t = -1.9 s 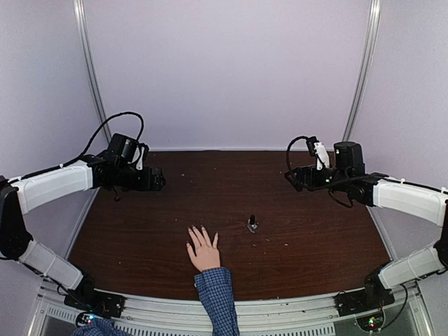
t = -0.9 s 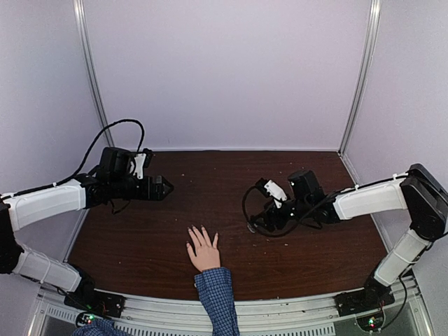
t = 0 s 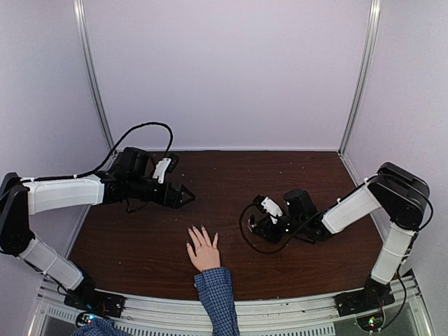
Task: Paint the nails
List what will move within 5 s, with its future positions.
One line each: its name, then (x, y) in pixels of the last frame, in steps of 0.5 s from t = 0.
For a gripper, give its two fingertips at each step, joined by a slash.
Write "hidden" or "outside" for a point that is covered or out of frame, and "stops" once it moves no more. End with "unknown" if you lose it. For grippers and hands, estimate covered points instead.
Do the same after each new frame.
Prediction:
nail polish bottle with black cap: (252, 224) (251, 223) (249, 217) (243, 229) (238, 239) (236, 244) (237, 244) (236, 243) (237, 227) (235, 206) (230, 202)
robot's left gripper: (177, 193)/(194, 198) (181, 191)/(198, 196) (188, 191)/(200, 200) (217, 204)/(217, 224) (233, 230)/(230, 244) (235, 232)/(233, 243) (240, 234)/(238, 240) (240, 236)/(239, 239) (239, 222)/(239, 225) (231, 188)/(231, 191) (227, 187)/(228, 190)
robot's right gripper: (253, 231)/(258, 225) (251, 230)/(254, 226) (248, 226)/(250, 223) (245, 233)/(246, 230) (240, 251)/(240, 247) (239, 255)/(239, 251) (240, 255)/(239, 251) (240, 255)/(239, 250) (243, 245)/(244, 223) (235, 228)/(240, 194) (227, 232)/(228, 203)

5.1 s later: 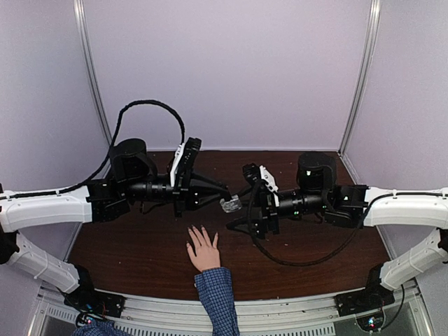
nail polish bottle with black cap: (230, 202) (230, 201) (229, 201) (229, 208) (228, 219) (227, 226) (228, 228) (232, 217) (234, 201) (234, 190) (230, 196)
robot's left gripper: (227, 188)/(227, 192) (226, 187)/(226, 190) (226, 187)/(226, 190) (216, 190)/(214, 209) (214, 203)/(207, 224) (219, 208)/(214, 224) (222, 219)/(220, 226) (223, 211)/(222, 215) (229, 194)/(230, 197) (227, 178)/(231, 180) (218, 168)/(220, 179)
robot's right gripper: (227, 226)/(228, 202) (226, 214)/(226, 201) (226, 208)/(226, 202) (228, 215)/(228, 210) (228, 228)/(227, 223) (229, 235)/(227, 230) (229, 239)/(226, 235) (230, 229)/(229, 224) (236, 210)/(237, 205) (237, 195)/(239, 190) (233, 202)/(234, 198)

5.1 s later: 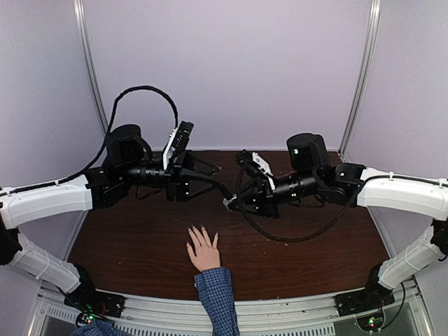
nail polish bottle with black cap: (229, 198) (229, 198) (228, 199) (228, 197) (230, 182) (230, 172) (228, 174) (225, 179) (224, 183) (223, 187) (223, 191)
robot's left gripper: (220, 169)/(219, 184) (226, 178)/(219, 193) (228, 189)/(223, 197) (227, 184)/(226, 188) (228, 167)/(228, 171) (223, 162)/(226, 163) (217, 158)/(225, 160) (209, 151)/(215, 162) (216, 169)/(214, 185) (222, 178)/(218, 190) (221, 179)/(218, 184)
robot's right gripper: (229, 207)/(230, 202) (228, 213)/(226, 208) (227, 212)/(224, 208) (227, 204)/(225, 199) (229, 186)/(230, 182) (228, 178)/(231, 174) (227, 179)/(230, 175) (223, 186)/(225, 182) (222, 198)/(221, 194) stops

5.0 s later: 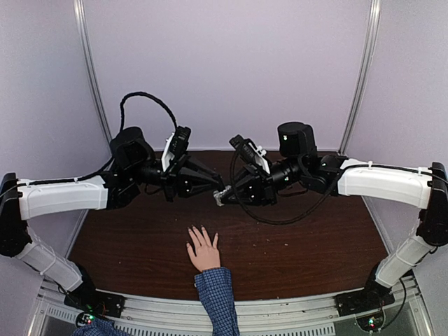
nail polish bottle with black cap: (223, 192) (226, 186) (230, 178) (234, 170) (231, 183) (228, 188) (228, 188) (229, 187) (230, 183) (230, 174) (231, 177)
robot's left gripper: (220, 180)/(218, 184) (224, 172)/(223, 175) (225, 161)/(226, 162) (214, 161)/(224, 165) (220, 161)/(218, 173) (231, 168)/(224, 180) (231, 173)/(229, 177) (232, 171)/(229, 174) (234, 167)/(233, 170) (234, 158)/(234, 160) (229, 161)/(232, 167)
robot's right gripper: (222, 199)/(220, 196) (225, 192)/(224, 188) (233, 175)/(236, 172) (235, 177)/(238, 174) (231, 193)/(231, 190) (228, 197)/(227, 193) (226, 196)/(224, 193) (226, 195)/(224, 192) (227, 191)/(226, 187) (227, 180)/(228, 176) (231, 183)/(232, 179)

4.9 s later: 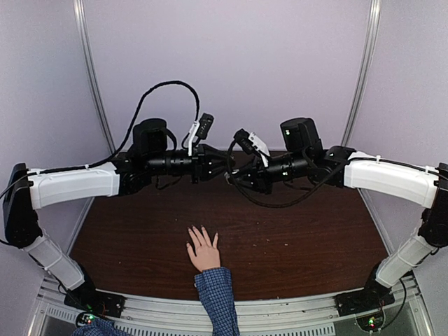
nail polish bottle with black cap: (231, 173) (231, 202) (230, 225) (230, 233) (230, 233) (231, 231) (235, 222) (238, 213) (239, 204) (236, 198) (231, 198)
robot's left gripper: (232, 159)/(234, 163) (213, 181)/(208, 199) (216, 205)/(209, 223) (222, 218)/(216, 232) (224, 223)/(221, 229) (224, 222)/(223, 226) (227, 213)/(226, 218) (230, 206)/(230, 210) (231, 200)/(232, 203) (224, 183)/(225, 200) (232, 178)/(228, 193)
robot's right gripper: (230, 180)/(232, 177) (236, 213)/(235, 210) (235, 235)/(233, 232) (234, 239)/(232, 235) (233, 240)/(232, 236) (234, 237)/(232, 233) (237, 228)/(236, 223) (239, 220)/(239, 215) (240, 214)/(240, 209) (233, 207)/(234, 202) (229, 203)/(229, 198)

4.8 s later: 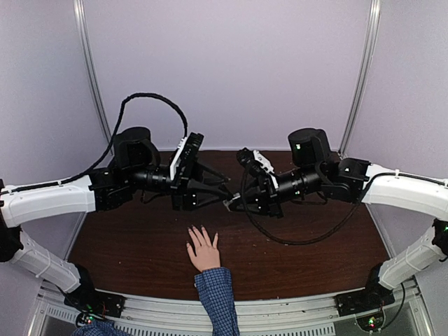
nail polish bottle with black cap: (231, 200) (232, 195) (233, 192) (234, 184) (234, 173) (234, 163) (235, 162) (231, 172) (227, 183) stops
robot's left gripper: (229, 180)/(226, 196) (235, 181)/(232, 189) (234, 183)/(232, 188) (235, 175)/(235, 179) (234, 163)/(235, 166) (232, 156)/(234, 158) (230, 155)/(234, 157) (221, 150)/(224, 161) (224, 160)/(219, 171) (227, 169)/(225, 172) (228, 167)/(226, 170)
robot's right gripper: (230, 207)/(230, 202) (228, 201)/(227, 196) (229, 200)/(228, 195) (229, 191)/(229, 186) (229, 179)/(230, 174) (228, 171)/(231, 167) (229, 170)/(233, 166) (230, 176)/(232, 173) (227, 191)/(225, 187) (225, 193)/(223, 190) (225, 189)/(224, 186)

